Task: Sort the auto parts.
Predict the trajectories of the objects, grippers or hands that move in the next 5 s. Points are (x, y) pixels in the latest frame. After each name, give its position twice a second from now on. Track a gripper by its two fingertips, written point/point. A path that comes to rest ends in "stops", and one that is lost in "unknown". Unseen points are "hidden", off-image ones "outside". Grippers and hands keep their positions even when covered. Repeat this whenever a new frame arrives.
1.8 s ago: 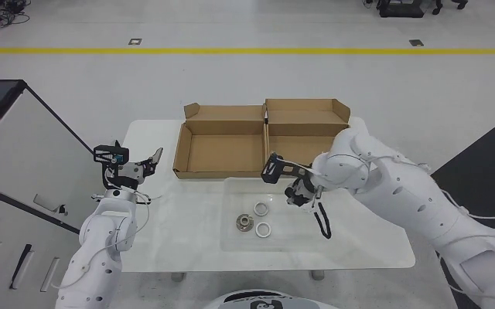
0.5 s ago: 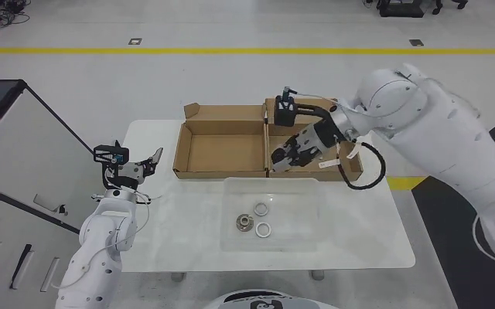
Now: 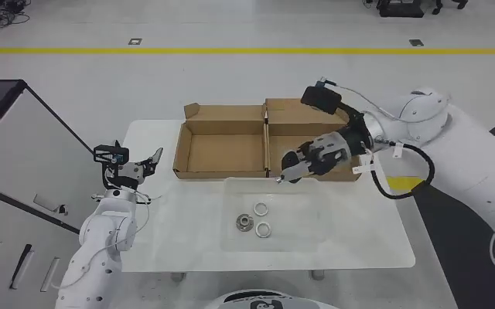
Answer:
small silver bolt: (279, 180) (296, 180) (333, 177) (369, 174) (405, 171) (337, 167) (340, 161) (323, 154) (275, 156) (279, 163) (334, 157)
robot's right gripper: (279, 175)/(279, 175) (294, 175)/(293, 175) (294, 175)/(293, 175) (328, 182)/(327, 181) (388, 167)/(386, 167) (281, 159)/(280, 158) (329, 158)/(328, 159) (319, 150)/(317, 151) (249, 151)/(248, 152) (268, 164)/(267, 164) (328, 156)/(326, 156)

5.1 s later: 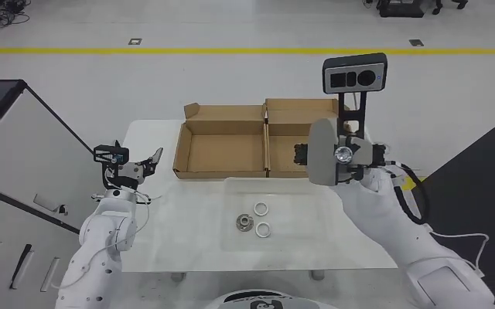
small silver bolt: (343, 154) (348, 153) (338, 141) (325, 123) (311, 101) (310, 124) (307, 137) (305, 142) hidden hidden hidden
robot's right gripper: (327, 153)/(326, 153) (331, 152)/(329, 152) (314, 145)/(312, 145) (342, 123)/(341, 123) (310, 102)/(310, 102) (305, 131)/(305, 130) (310, 135)/(310, 135) (307, 138)/(307, 138) (307, 151)/(307, 151) (310, 155)/(311, 155) (310, 156)/(310, 156)

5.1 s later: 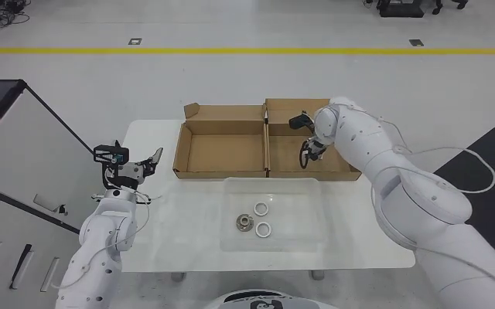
robot's left gripper: (113, 144)/(163, 150) (113, 144)/(163, 150) (113, 144)/(163, 150) (113, 144)/(163, 150) (113, 144)/(163, 150) (113, 144)/(163, 150) (113, 144)/(163, 150) (113, 140)/(164, 148) (148, 113)/(190, 152) (188, 91)/(209, 142) (228, 95)/(235, 148)
robot's right gripper: (310, 157)/(310, 156) (308, 160)/(309, 160) (300, 159)/(312, 154) (286, 133)/(314, 124) (290, 115)/(308, 109) (333, 131)/(331, 126) (382, 150)/(362, 146) (391, 151)/(365, 146) stops

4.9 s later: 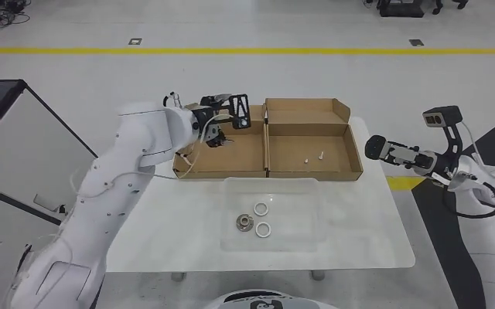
robot's left gripper: (223, 92)/(231, 145) (238, 108)/(244, 160) (237, 132)/(238, 183) (244, 157)/(245, 206) (247, 172)/(255, 219) (249, 185)/(257, 230) (259, 187)/(267, 232) (261, 189)/(269, 234) (264, 196)/(273, 240) (267, 207)/(272, 231) (261, 213)/(265, 233)

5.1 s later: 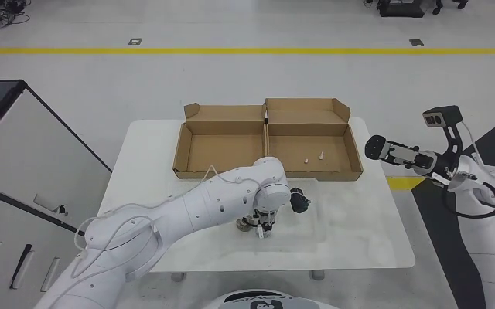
silver metal ring: (263, 229) (263, 229) (263, 229) (263, 229) (268, 229) (272, 227) (276, 224) (280, 221) (282, 213) (282, 202) (282, 191)
robot's left gripper: (261, 214)/(264, 234) (260, 216)/(263, 235) (259, 218)/(262, 234) (260, 220)/(262, 230) (264, 224)/(264, 225) (273, 219)/(273, 220) (270, 218)/(270, 218) (281, 215)/(281, 216) (280, 203)/(280, 204) (283, 198)/(284, 198) (283, 182)/(283, 183)

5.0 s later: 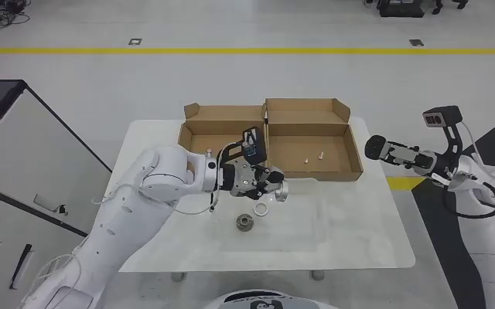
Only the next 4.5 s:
silver metal ring: (282, 191) (259, 179) (230, 169) (200, 168) (173, 172) (152, 174) (160, 165) (159, 161) (154, 161) (148, 161)
robot's left gripper: (283, 182)/(283, 183) (265, 173)/(265, 174) (243, 156)/(243, 157) (219, 153)/(218, 154) (211, 160)/(210, 162) (166, 157)/(164, 158) (200, 153)/(199, 154) (152, 143)/(150, 144) (194, 156)/(192, 157) (168, 149)/(167, 150)

